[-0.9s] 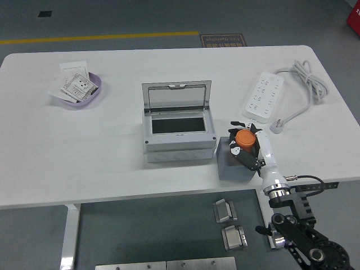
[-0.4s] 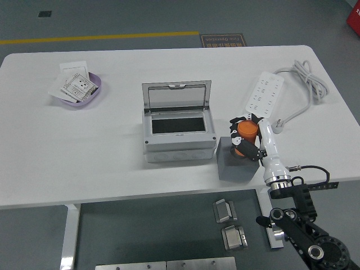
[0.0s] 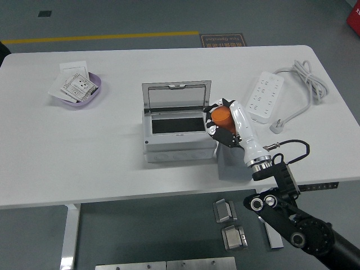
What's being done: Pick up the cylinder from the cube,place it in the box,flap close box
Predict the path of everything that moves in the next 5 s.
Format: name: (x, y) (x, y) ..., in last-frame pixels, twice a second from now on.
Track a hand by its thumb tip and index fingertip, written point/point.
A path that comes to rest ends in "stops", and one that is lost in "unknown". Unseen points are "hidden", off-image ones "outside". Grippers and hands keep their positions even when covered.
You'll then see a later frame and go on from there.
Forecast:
orange cylinder: (225, 122) (181, 112) (176, 115) (174, 118) (177, 124) stops
tinted transparent box lid: (177, 96) (177, 96) (177, 96) (177, 96) (177, 96) (177, 96) (177, 96) (177, 96) (177, 99) (178, 108) (178, 120)
white and black robot hand: (208, 122)/(204, 110) (168, 119)/(162, 107) (162, 122)/(157, 110) (160, 126)/(153, 113) (158, 132)/(151, 112) (158, 126)/(157, 98) (158, 105)/(161, 73) (157, 89)/(162, 58) (164, 104)/(168, 75) (165, 124)/(168, 94) (171, 130)/(175, 101)
human hand on the left: outside (66, 22)/(59, 26) (95, 28)/(93, 36) (100, 32)/(102, 41) (91, 34)/(93, 39) (106, 38)/(107, 43) (112, 41)/(114, 46) (112, 43)/(113, 47) (111, 43)/(112, 47) (110, 36)/(111, 40) (90, 18)/(90, 22)
human hand on the right: outside (60, 2)/(64, 5) (122, 20)/(125, 23) (162, 49)/(165, 54) (169, 83)/(175, 92) (173, 89)/(175, 101) (173, 90)/(173, 104) (174, 91)/(173, 104) (174, 89)/(173, 102) (173, 91)/(172, 103) (172, 87)/(178, 97)

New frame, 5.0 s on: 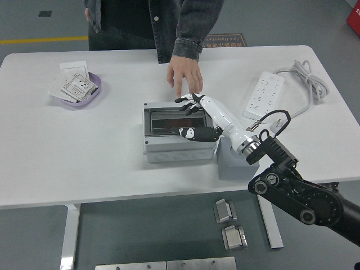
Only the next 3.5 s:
white and black robot hand: (171, 130)/(175, 101) (206, 113)/(216, 86) (235, 112)/(245, 92) (250, 114)/(259, 99) (252, 114)/(262, 101) (253, 113)/(262, 100) (252, 111)/(261, 98) (251, 111)/(262, 96)
human hand on the right: (172, 87)/(178, 97) (83, 39)/(96, 44) outside outside outside outside outside outside

